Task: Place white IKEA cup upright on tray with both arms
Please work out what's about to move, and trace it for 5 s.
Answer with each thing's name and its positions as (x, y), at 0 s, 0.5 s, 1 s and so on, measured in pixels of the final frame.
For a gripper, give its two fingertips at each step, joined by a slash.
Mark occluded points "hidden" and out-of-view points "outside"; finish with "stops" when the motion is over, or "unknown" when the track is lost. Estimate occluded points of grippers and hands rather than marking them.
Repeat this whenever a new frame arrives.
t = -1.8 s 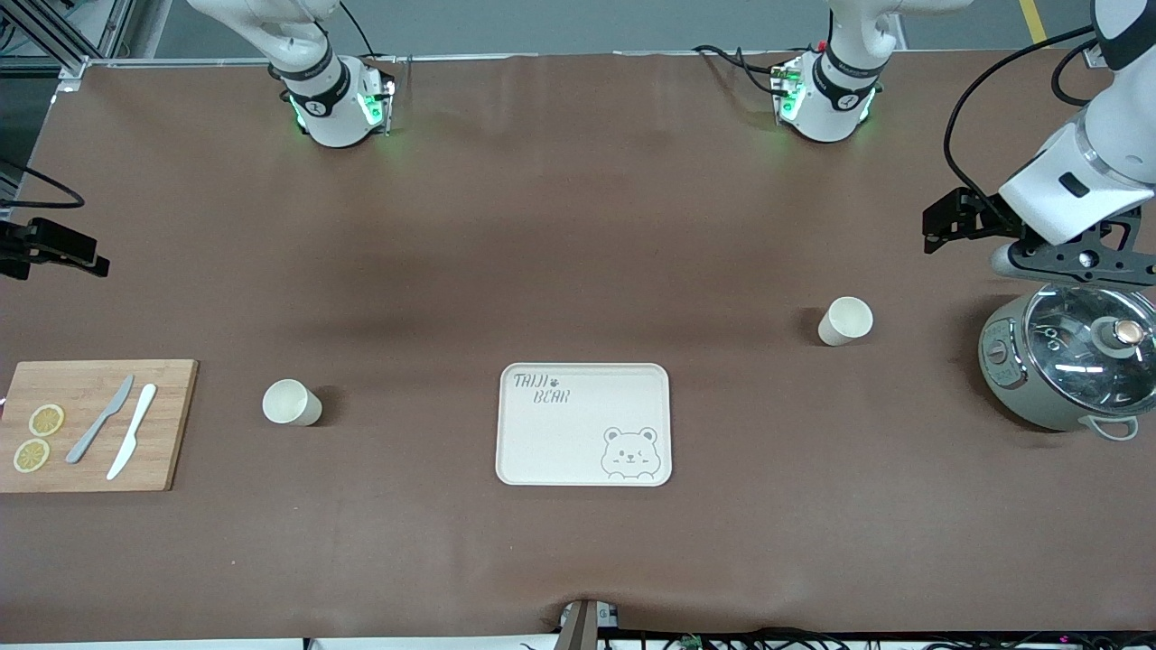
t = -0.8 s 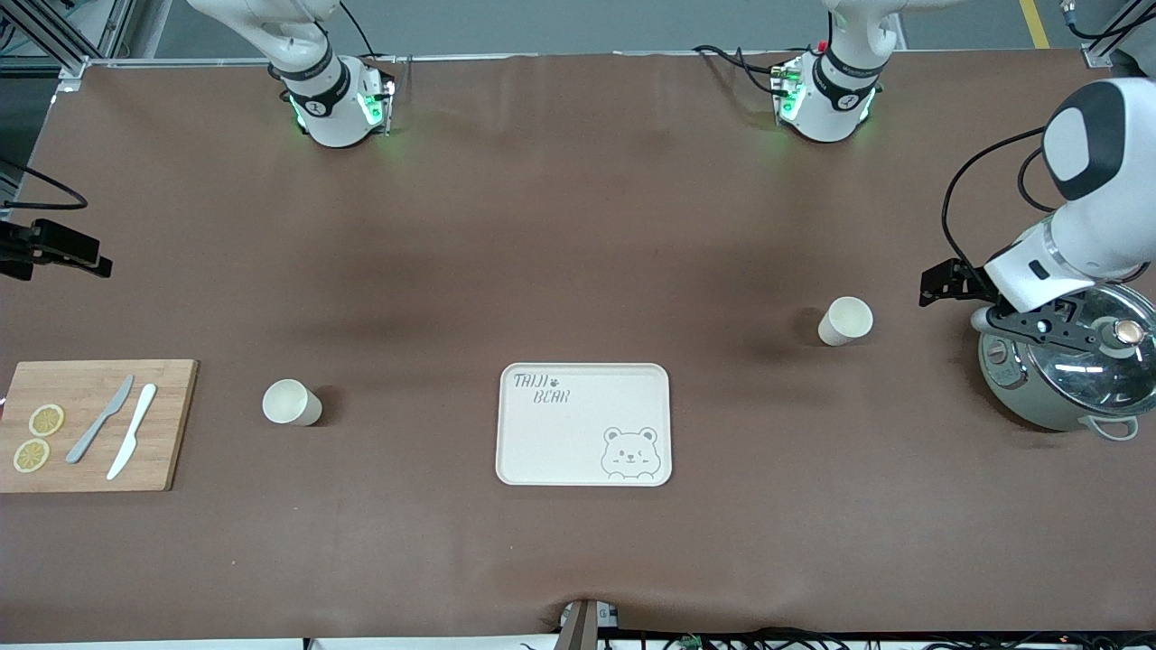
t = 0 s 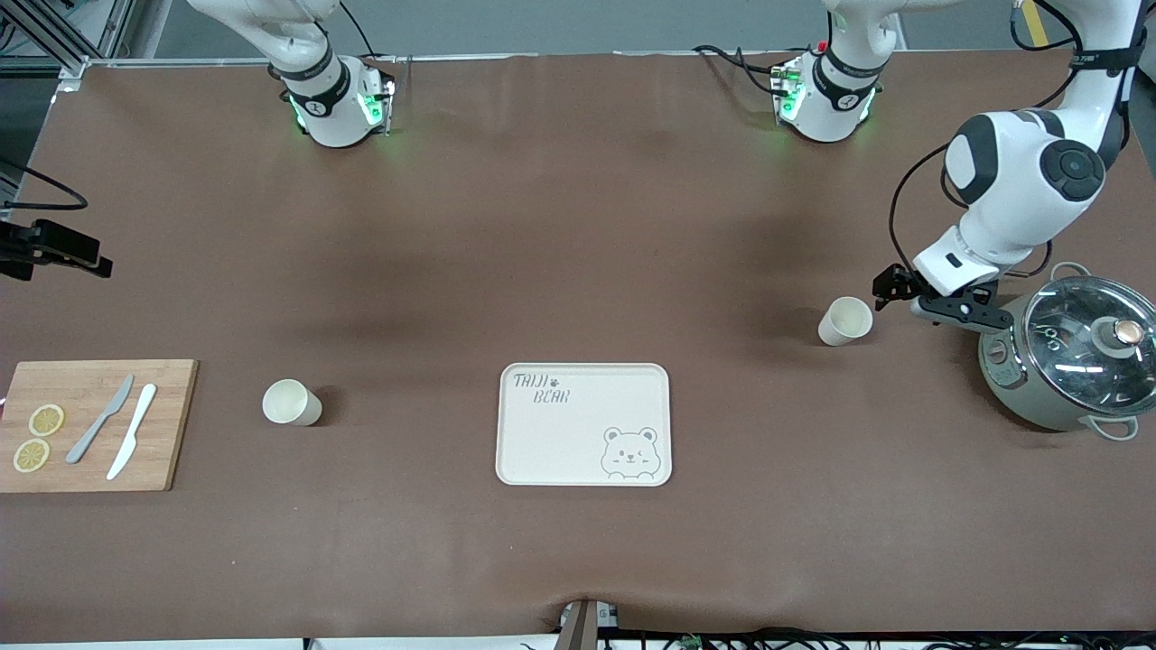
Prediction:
white cup: (845, 321) (845, 321) (845, 321) (845, 321) (845, 321) (842, 322) (828, 328) (781, 343) (719, 359) (685, 371) (652, 382)
robot's left gripper: (879, 308)/(932, 321) (867, 307)/(918, 319) (846, 319)/(895, 330) (839, 323)/(887, 334) (840, 324)/(885, 334) (852, 331)/(864, 333) (842, 339)/(844, 339) (792, 349)/(794, 349) (729, 366)/(731, 366) (685, 384)/(687, 384) (649, 389)/(652, 388)
robot's right gripper: (35, 273)/(108, 270) (35, 273)/(108, 271) (37, 273)/(110, 270) (38, 272)/(111, 269) (39, 272)/(111, 269) (46, 274)/(118, 271) (119, 329)/(182, 324) (165, 377)/(222, 372) (199, 406)/(252, 401) (217, 411)/(268, 405) (231, 410)/(281, 403)

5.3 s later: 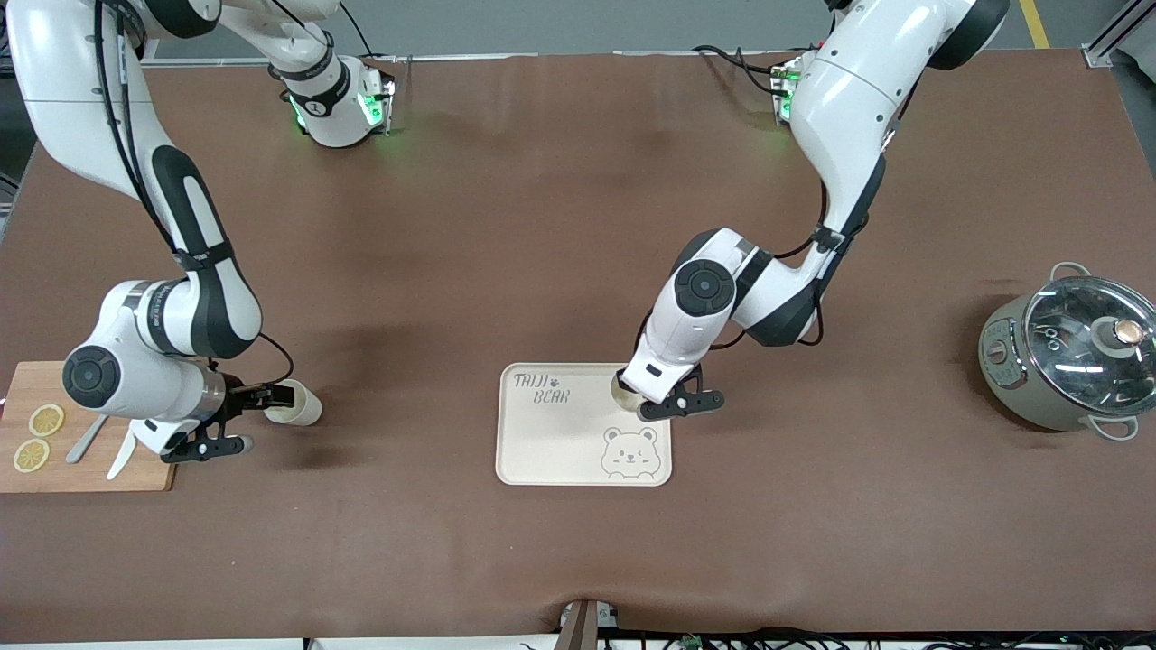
white cup: (291, 403) (291, 403) (291, 403) (291, 403) (280, 406) (269, 409) (256, 415) (237, 410) (236, 401) (326, 404) (417, 408)
robot's left gripper: (644, 393)/(646, 392) (643, 406)/(646, 406) (645, 411)/(647, 411) (644, 412)/(646, 412) (639, 413)/(651, 411) (627, 413)/(672, 405) (635, 407)/(684, 397) (657, 393)/(711, 382) (782, 375)/(844, 368) (899, 340)/(961, 336) (921, 305)/(986, 302)
robot's right gripper: (240, 409)/(289, 402) (248, 410)/(296, 402) (251, 410)/(298, 403) (261, 410)/(293, 405) (278, 408)/(281, 407) (263, 412)/(266, 411) (243, 426)/(245, 425) (223, 418)/(225, 417) (224, 408)/(226, 408) (308, 402)/(310, 402) (421, 399)/(424, 399)

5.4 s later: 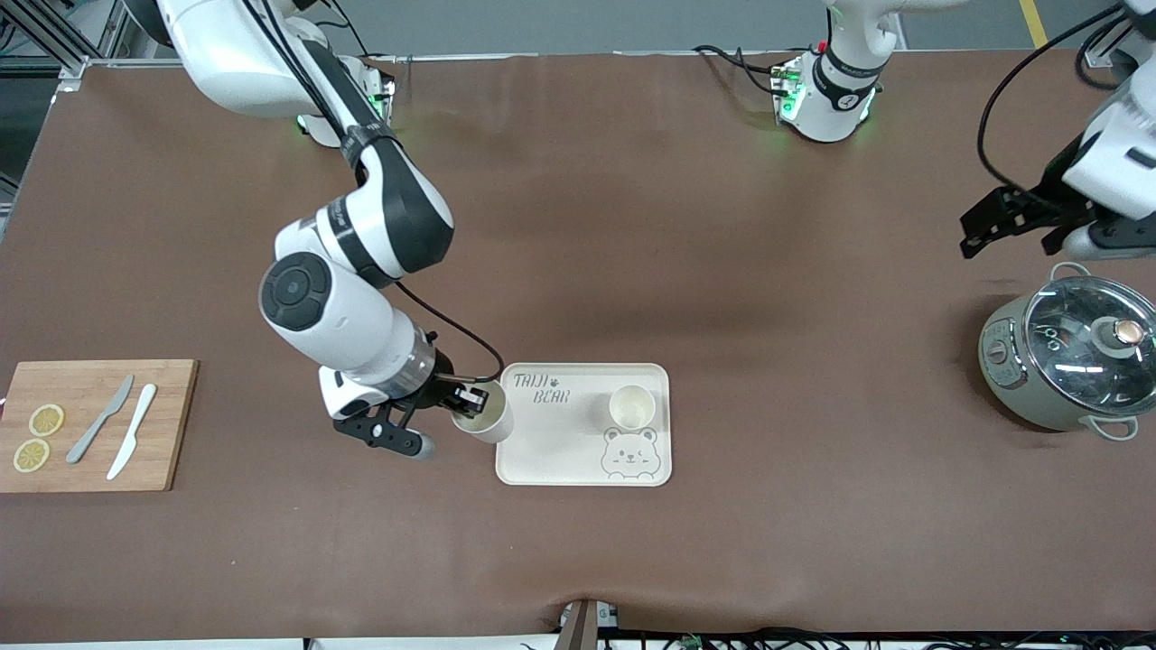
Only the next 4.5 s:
white cup: (482, 410) (521, 410) (542, 418) (554, 421) (556, 425) (557, 429) stops
robot's left gripper: (967, 252)/(1041, 249) (988, 218)/(1068, 216) (982, 218)/(1063, 225) (986, 224)/(1068, 232) (990, 226)/(1076, 239) (983, 220)/(1067, 233) (981, 220)/(1064, 233) (980, 222)/(1062, 235) (976, 222)/(1058, 236) (981, 238)/(1066, 251)
robot's right gripper: (470, 410)/(472, 411) (506, 410)/(508, 410) (528, 419)/(530, 420) (539, 422)/(541, 422) (543, 426)/(545, 427) (544, 431)/(546, 431) (529, 433)/(553, 437) (503, 411)/(553, 423) (435, 382)/(493, 396) (243, 345)/(310, 351)

